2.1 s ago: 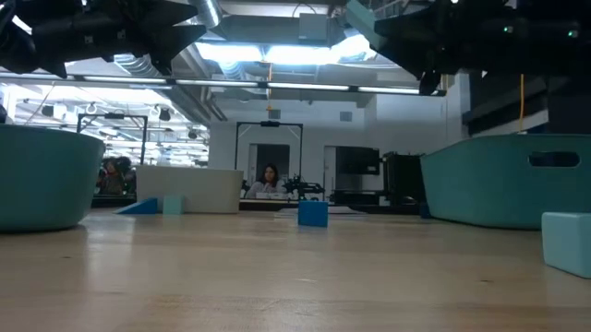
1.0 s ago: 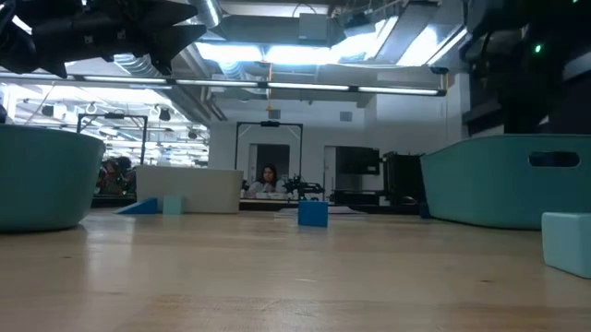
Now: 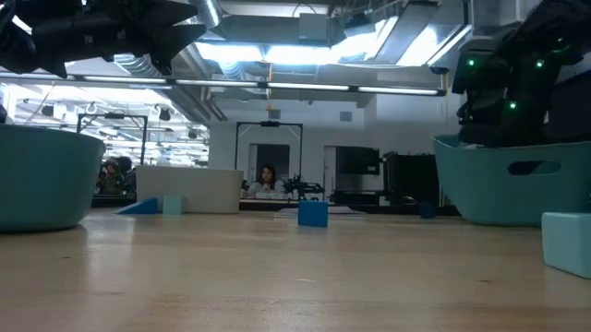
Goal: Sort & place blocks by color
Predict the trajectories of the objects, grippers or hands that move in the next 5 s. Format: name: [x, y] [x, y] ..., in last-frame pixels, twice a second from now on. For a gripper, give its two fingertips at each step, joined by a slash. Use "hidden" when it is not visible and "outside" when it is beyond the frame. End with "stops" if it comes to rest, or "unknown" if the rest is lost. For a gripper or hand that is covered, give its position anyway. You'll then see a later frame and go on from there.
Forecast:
robot's left gripper: [206, 26]/[199, 10] [206, 26]/[198, 10] [206, 26]/[198, 10] [206, 26]/[198, 10] [206, 26]/[198, 10] [206, 26]/[198, 10] [206, 26]/[198, 10] [206, 26]/[198, 10] [206, 26]/[198, 10] [206, 26]/[198, 10] [211, 88]/[217, 77]
robot's right gripper: [491, 193]/[501, 193] [493, 183]/[501, 187] [480, 158]/[489, 160] [504, 184]/[508, 183] [497, 199]/[498, 197] [497, 200]/[498, 197] [510, 194]/[510, 189] [471, 121]/[479, 126] [398, 24]/[395, 48] [391, 31]/[381, 55] [390, 32]/[381, 56]

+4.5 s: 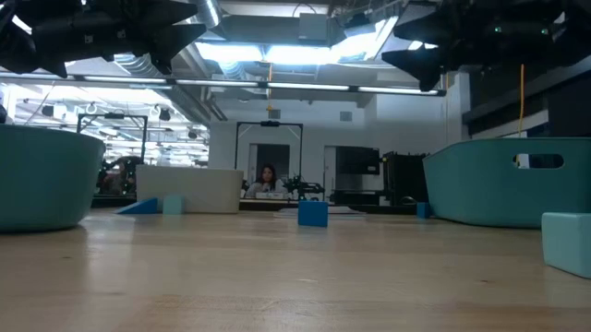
robot's left gripper: [206, 26]/[198, 10] [211, 88]/[217, 77] [176, 136]/[191, 134] [165, 186]/[183, 184] [172, 196]/[190, 197] [171, 192]/[189, 193] [156, 198]/[178, 199] [159, 193]/[184, 195] [159, 194]/[191, 195] [166, 199]/[198, 198] [166, 201]/[198, 201]

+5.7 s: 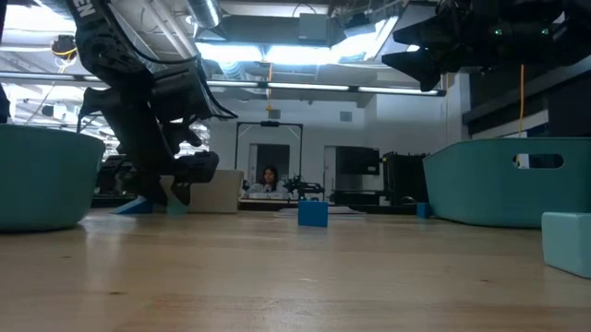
mint cube: [176, 205] [180, 206] [234, 129] [286, 43] [311, 63] [336, 82] [365, 100] [410, 108] [455, 117] [467, 131] [467, 134]
robot's left gripper: [172, 201]/[190, 201] [177, 203]/[190, 203] [226, 130]/[234, 125] [281, 53]/[281, 41] [270, 53]/[267, 39] [284, 76]/[286, 65] [364, 102]/[370, 94] [439, 112]/[448, 105] [454, 112]/[462, 106] [453, 127]/[461, 123] [453, 133]/[462, 129]
robot's right gripper: [391, 36]/[381, 59] [391, 36]/[381, 59] [394, 32]/[382, 56] [397, 25]/[383, 50] [400, 16]/[384, 43] outside outside outside outside outside outside

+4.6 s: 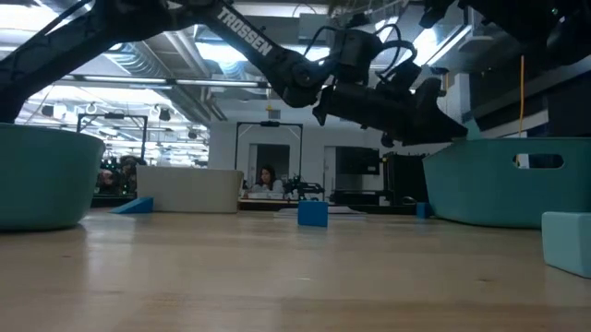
robot's left gripper: [455, 131]/[463, 127] [453, 133]/[462, 129] [450, 138]/[461, 134] [448, 139]/[462, 133] [450, 137]/[463, 132] [430, 113]/[439, 103] [348, 74]/[351, 60] outside outside [223, 33]/[216, 13] [220, 27]/[219, 22]
robot's right gripper: outside outside outside outside outside outside outside outside outside [406, 17]/[387, 45] [399, 24]/[392, 34]

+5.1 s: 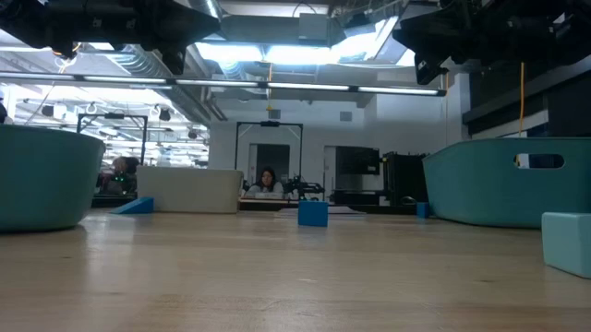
robot's right gripper: [399, 25]/[393, 33] [398, 25]/[393, 33] [398, 26]/[385, 49] [401, 23]/[384, 53] [522, 6]/[484, 67] outside outside outside outside outside outside

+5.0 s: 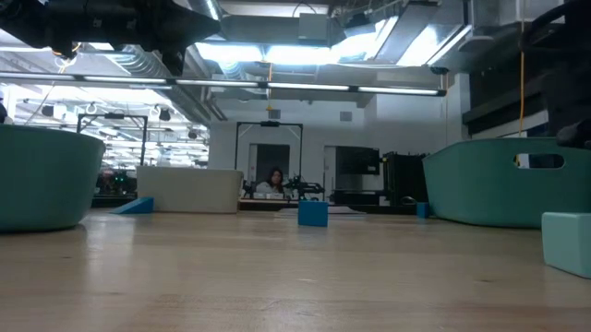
mint cube: hidden hidden [568, 185] [516, 141] [477, 130] [448, 97] [451, 95] [473, 113] [487, 144] [497, 162] hidden
teal basket with handle slots: [509, 183] [509, 183] [509, 183] [509, 183] [496, 184] stops
robot's right gripper: outside outside [571, 184]/[550, 179] [515, 137]/[503, 136] [475, 124]/[467, 123] [441, 82]/[437, 83] [438, 86]/[436, 86] [465, 100]/[467, 97] [480, 137]/[484, 134] [468, 136]/[477, 135] [474, 175]/[487, 174]

